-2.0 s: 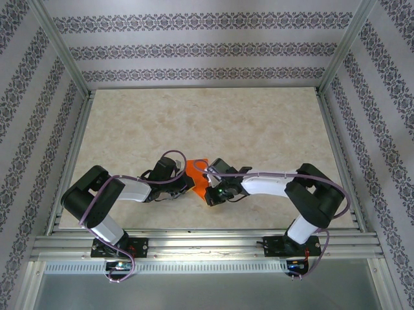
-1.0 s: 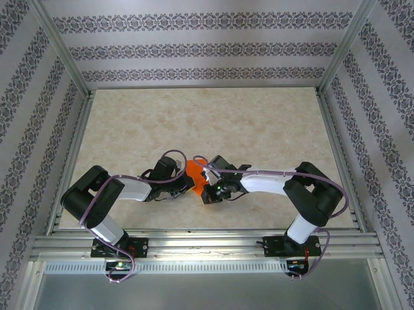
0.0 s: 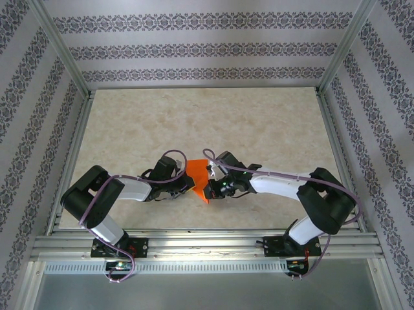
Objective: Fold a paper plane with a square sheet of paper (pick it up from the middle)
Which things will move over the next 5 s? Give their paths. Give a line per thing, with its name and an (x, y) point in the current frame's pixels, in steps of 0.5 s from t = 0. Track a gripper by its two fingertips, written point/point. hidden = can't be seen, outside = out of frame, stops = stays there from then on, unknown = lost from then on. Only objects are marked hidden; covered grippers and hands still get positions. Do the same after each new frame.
robot's left gripper: (194, 185)/(195, 185) (194, 185)/(195, 185) (194, 185)/(195, 185) (194, 185)/(195, 185) (194, 185)/(195, 185) (194, 185)/(195, 185) (195, 183)/(196, 183) (199, 188)/(199, 188) (195, 185)/(195, 185) (183, 179)/(183, 178) (184, 171)/(184, 171)
robot's right gripper: (205, 196)/(205, 196) (197, 200)/(198, 200) (201, 200)/(201, 200) (208, 207)/(208, 207) (200, 193)/(201, 193) (202, 195)/(202, 195) (203, 196)/(204, 196) stops

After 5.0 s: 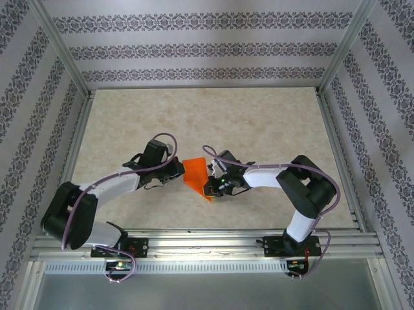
robot's left gripper: (184, 171)/(184, 171) (191, 183)/(192, 183) (191, 183)/(192, 183) (191, 183)/(192, 183) (191, 183)/(192, 183) (191, 183)/(192, 183) (193, 178)/(193, 177) (193, 185)/(194, 185) (186, 181)/(186, 181) (177, 175)/(177, 175) (180, 175)/(182, 173)
robot's right gripper: (205, 194)/(205, 194) (205, 194)/(205, 194) (196, 188)/(196, 188) (202, 197)/(202, 197) (213, 203)/(214, 203) (206, 194)/(206, 194) (206, 194)/(206, 194) (206, 194)/(206, 194) (206, 193)/(206, 193) (206, 193)/(206, 193) (212, 176)/(214, 176)

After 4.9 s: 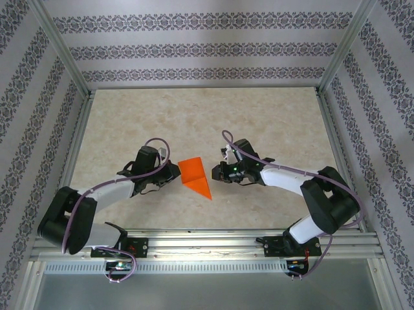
robot's left gripper: (180, 173)/(181, 172) (178, 176)/(182, 173) (178, 176)/(182, 173) (179, 177)/(183, 174) (179, 177)/(183, 174) (179, 178)/(183, 175) (178, 176)/(184, 171) (177, 179)/(184, 174) (181, 178)/(187, 173) (182, 177)/(189, 171) (187, 171)/(192, 166)
robot's right gripper: (211, 176)/(212, 177) (210, 176)/(213, 178) (204, 178)/(207, 178) (203, 178)/(206, 179) (204, 177)/(207, 178) (205, 178)/(205, 179) (205, 176)/(205, 176) (205, 174)/(205, 174) stops

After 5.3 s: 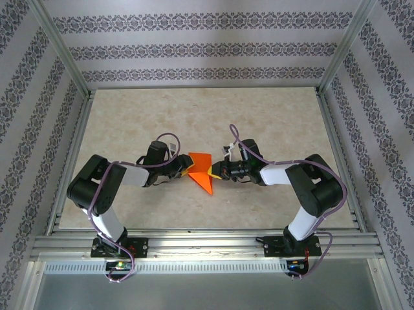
folded orange paper: (202, 170) (204, 170) (200, 169) (190, 170) (186, 169) (185, 169) (185, 172) (188, 170) stops
robot's left gripper: (190, 168)/(194, 163) (193, 165)/(194, 164) (191, 159)/(191, 159) (183, 162)/(184, 162) (182, 164)/(182, 163) (181, 164)/(181, 163) (178, 167)/(183, 162) (175, 172)/(182, 163) (180, 169)/(183, 165) (182, 166)/(183, 166) (183, 166)/(183, 165)
robot's right gripper: (208, 172)/(208, 172) (210, 173)/(210, 173) (214, 169)/(217, 171) (200, 187)/(206, 182) (192, 188)/(198, 182) (193, 182)/(197, 179) (198, 182)/(198, 182) (201, 182)/(201, 182) (202, 184)/(202, 184) stops

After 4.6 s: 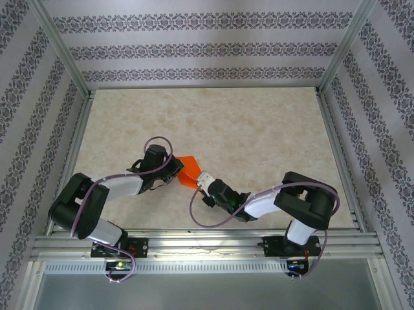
robot's left gripper: (183, 166)/(183, 165) (183, 166)/(183, 165) (176, 165)/(180, 160) (175, 165)/(179, 160) (178, 166)/(181, 162) (183, 169)/(185, 166) (187, 170)/(189, 167) (190, 168)/(191, 167) (192, 168)/(192, 167) (192, 167)/(193, 166) (189, 170)/(190, 169)

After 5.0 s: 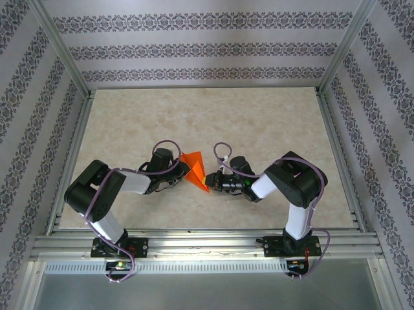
robot's left gripper: (189, 170)/(190, 169) (188, 175)/(188, 174) (187, 176)/(187, 176) (186, 177)/(186, 176) (185, 176)/(186, 175) (195, 168)/(195, 167) (196, 169)/(197, 169) (198, 169)/(198, 169) stops

